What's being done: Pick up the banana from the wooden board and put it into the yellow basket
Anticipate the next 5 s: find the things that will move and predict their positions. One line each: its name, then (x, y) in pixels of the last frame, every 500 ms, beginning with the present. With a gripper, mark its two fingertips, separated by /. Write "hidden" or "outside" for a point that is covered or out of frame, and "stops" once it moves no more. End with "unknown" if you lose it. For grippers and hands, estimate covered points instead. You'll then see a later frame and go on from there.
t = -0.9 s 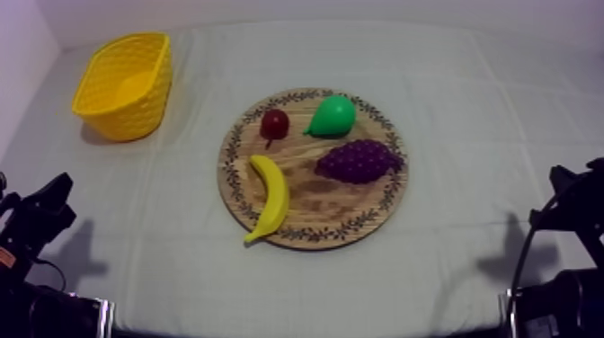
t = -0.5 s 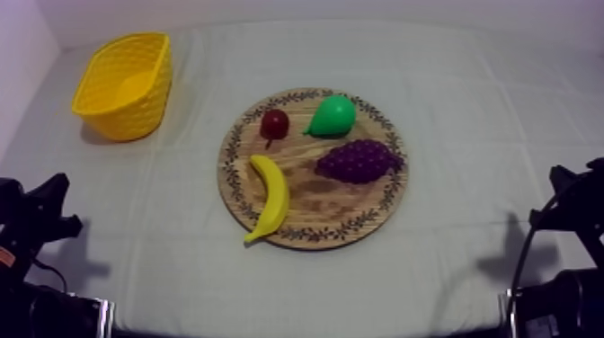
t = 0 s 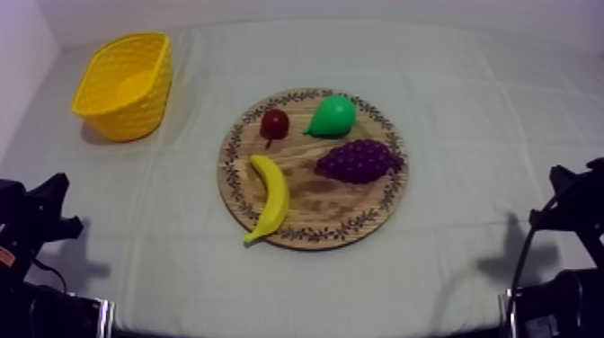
robot's left gripper: (66, 179)/(66, 179) (70, 175)/(70, 175) (82, 129)/(82, 129) (131, 74)/(131, 74) (221, 115)/(221, 115) (222, 171)/(224, 171) (194, 179)/(246, 182) (205, 180)/(266, 187) (232, 183)/(288, 197) (248, 196)/(299, 216) (266, 199)/(297, 212)

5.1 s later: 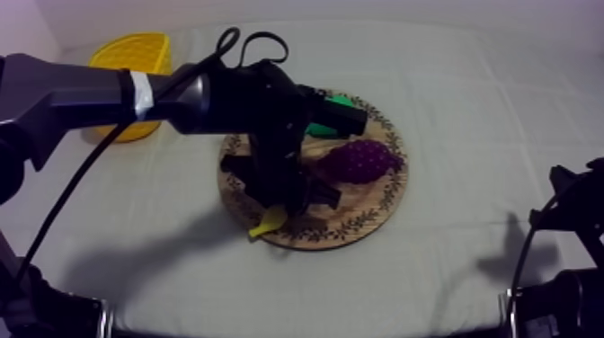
yellow banana: (280, 194) (246, 105) (199, 29) (119, 22) (107, 70) (125, 84) (122, 96) stops
robot's left gripper: (267, 199)/(293, 210) (259, 158)/(284, 168) (188, 34)/(214, 40) (107, 34)/(129, 35) (103, 80)/(123, 79) (125, 87)/(144, 87) (115, 82)/(141, 82) (124, 80)/(133, 81) (93, 94)/(93, 94) (60, 147)/(60, 147) (64, 181)/(64, 181)

